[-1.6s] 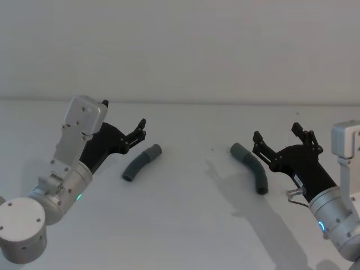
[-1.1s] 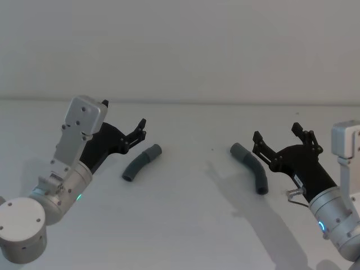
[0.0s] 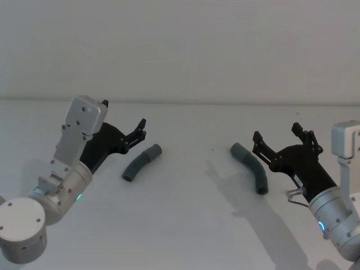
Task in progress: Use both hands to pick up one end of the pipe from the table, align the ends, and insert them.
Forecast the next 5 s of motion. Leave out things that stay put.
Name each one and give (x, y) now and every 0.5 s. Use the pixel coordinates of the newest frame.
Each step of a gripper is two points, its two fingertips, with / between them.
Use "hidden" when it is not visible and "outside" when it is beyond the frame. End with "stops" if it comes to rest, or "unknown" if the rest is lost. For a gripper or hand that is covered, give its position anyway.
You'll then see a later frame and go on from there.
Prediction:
robot's left gripper: (108, 102)/(143, 122) (108, 102)/(143, 122) (108, 102)/(143, 122) (109, 104)/(144, 123) (115, 117)/(149, 137) (118, 133)/(149, 155) (119, 136)/(147, 160) (120, 140)/(147, 163) (122, 142)/(148, 165) (127, 145)/(151, 167) (130, 144)/(154, 166)

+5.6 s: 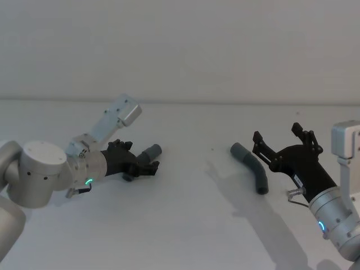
robot's left gripper: (132, 145)/(156, 165) (132, 147)/(157, 166) (133, 148)/(158, 167) (134, 149)/(159, 168) (135, 151)/(159, 169) (137, 153)/(158, 168) (138, 153)/(157, 167) (139, 154)/(155, 166) (140, 155)/(153, 165) stops

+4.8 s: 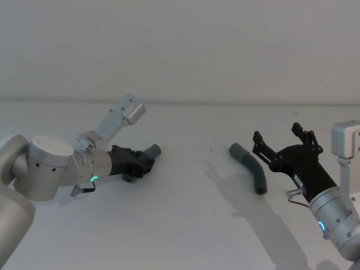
robot's right gripper: (257, 132)/(295, 123) (257, 132)/(295, 123) (254, 130)/(292, 119) (249, 132)/(283, 118) (253, 139)/(285, 128) (255, 157)/(288, 151) (249, 166)/(281, 160) (240, 162)/(272, 154) (233, 162)/(264, 153) (231, 164)/(261, 154) (229, 165)/(259, 155)

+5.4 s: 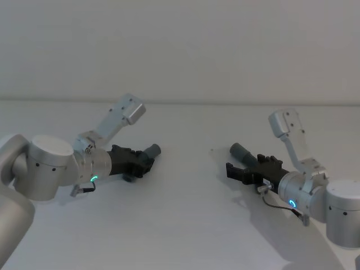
gray pipe with white connector: (143, 160) (143, 160) (143, 160) (143, 160) (143, 160) (143, 160) (145, 153) (152, 145) (158, 153) (159, 165) (160, 172)
gray corrugated pipe: (251, 165) (251, 165) (252, 165) (250, 165) (248, 166) (248, 166) (249, 154) (249, 144) (251, 152) (253, 166) (253, 179)
robot's left gripper: (142, 156)/(151, 163) (142, 156)/(151, 163) (142, 156)/(151, 163) (142, 156)/(150, 163) (142, 156)/(151, 163) (142, 156)/(151, 163) (143, 149)/(151, 157) (152, 139)/(159, 149) (159, 145)/(163, 157) (157, 162)/(159, 175) (158, 168)/(158, 181)
robot's right gripper: (228, 165)/(258, 155) (229, 166)/(259, 157) (232, 169)/(262, 160) (237, 168)/(258, 163) (245, 167)/(251, 166) (245, 168)/(251, 166) (245, 155)/(250, 153) (245, 143)/(250, 140) (247, 150)/(251, 146) (252, 171)/(255, 166) (254, 185)/(255, 178)

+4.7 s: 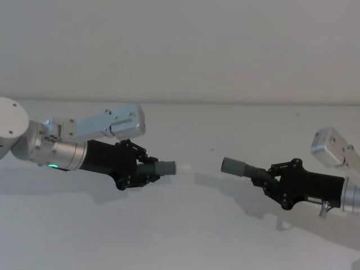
gray pipe with white connector: (158, 169) (162, 175) (169, 178) (172, 179) stops
gray corrugated pipe: (253, 173) (253, 183) (251, 186) (249, 187) (247, 188) (246, 187) (244, 187) (243, 187) (240, 187) stops
robot's left gripper: (156, 164)/(157, 177) (161, 171)/(161, 184) (168, 174)/(168, 187) (172, 175)/(172, 188) (174, 174)/(174, 187) (175, 174)/(175, 187) (175, 174)/(175, 187) stops
robot's right gripper: (253, 178)/(255, 172) (254, 188)/(255, 181) (252, 191)/(254, 184) (250, 192)/(252, 185) (248, 193)/(250, 186) (246, 192)/(248, 186) (245, 191)/(246, 185) (243, 191)/(244, 185) (240, 191)/(242, 185) stops

